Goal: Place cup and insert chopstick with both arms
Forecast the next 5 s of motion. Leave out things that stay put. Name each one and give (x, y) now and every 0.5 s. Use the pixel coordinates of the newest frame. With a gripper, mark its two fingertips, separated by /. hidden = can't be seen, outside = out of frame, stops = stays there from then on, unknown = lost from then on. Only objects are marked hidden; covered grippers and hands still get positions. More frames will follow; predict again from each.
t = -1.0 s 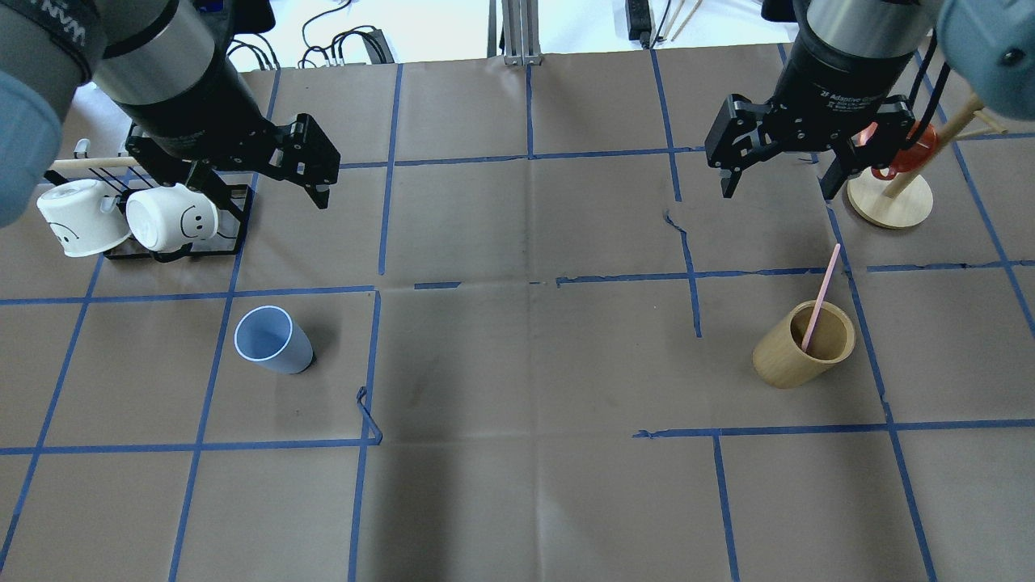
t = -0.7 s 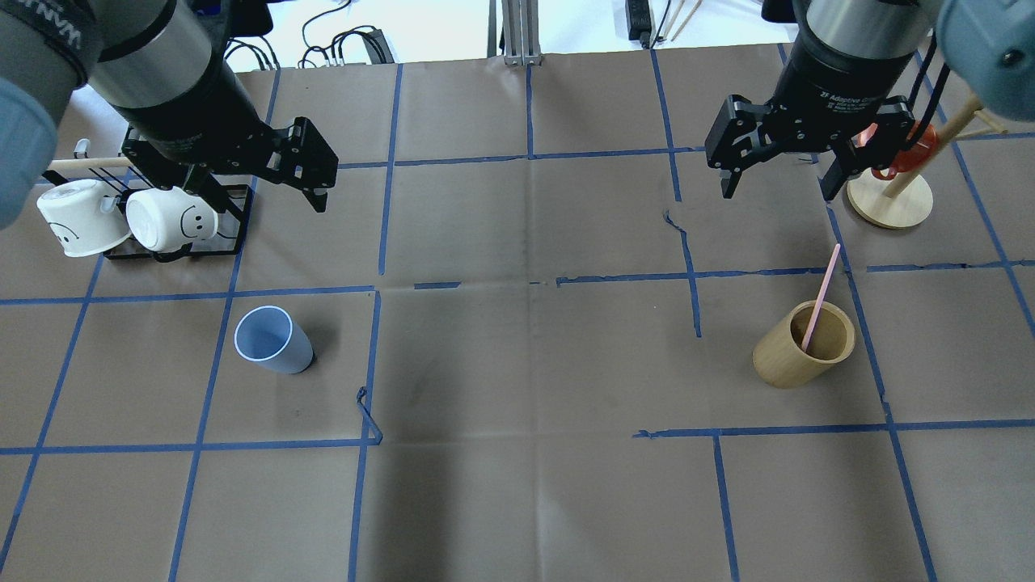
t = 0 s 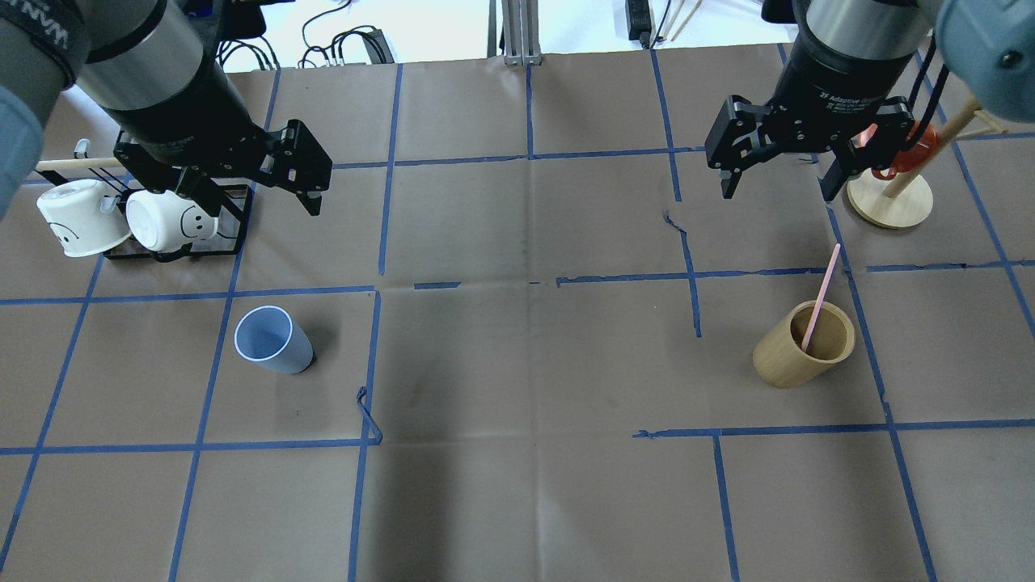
light blue cup: (273, 339) (273, 339) (273, 339) (273, 339) (283, 330) (299, 315) (374, 296) (494, 273) (524, 268) stops
pink chopstick: (817, 309) (817, 309) (817, 309) (813, 309) (813, 309) (816, 309) (834, 285) (865, 244) (870, 234) (825, 233) (763, 229)
robot's left gripper: (222, 208)/(314, 207) (201, 235)/(287, 231) (229, 286)/(300, 284) (262, 314)/(322, 315) (282, 329)/(322, 330) (306, 318)/(309, 318) (399, 274)/(402, 274) (513, 258)/(516, 257) (534, 260)/(541, 259) (509, 245)/(556, 236) (422, 213)/(495, 205)
robot's right gripper: (729, 192)/(821, 194) (769, 185)/(860, 187) (833, 194)/(920, 196) (806, 249)/(882, 250) (796, 270)/(863, 272) (818, 269)/(836, 269) (839, 234)/(845, 234) (880, 169)/(886, 169) (893, 149)/(899, 148) (816, 152)/(822, 152) (785, 155)/(791, 155)

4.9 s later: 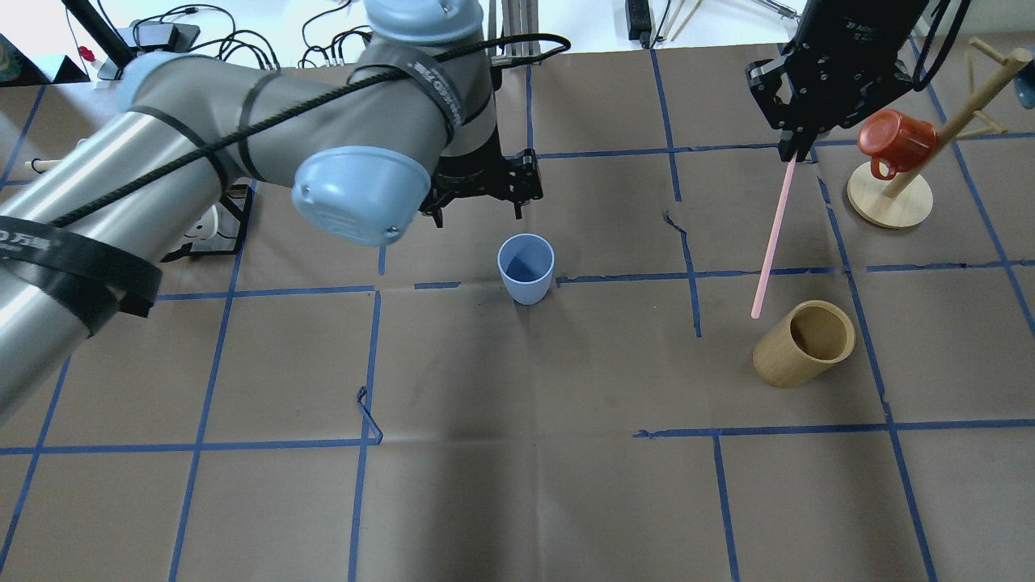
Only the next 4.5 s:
pink chopstick: (775, 233) (705, 211) (585, 162) (533, 166) (530, 212) (529, 227) stops
robot's left gripper: (441, 217)/(511, 209) (328, 194)/(413, 188) (239, 205)/(330, 206) (229, 209)/(318, 212) (229, 206)/(318, 208) stops
robot's right gripper: (787, 156)/(793, 156) (721, 136)/(727, 136) (595, 93)/(600, 94) (530, 114)/(535, 115) (532, 154)/(537, 155) (532, 175)/(537, 175) (518, 173)/(557, 177) (559, 127)/(631, 129) (678, 156)/(762, 157) (731, 185)/(820, 189)

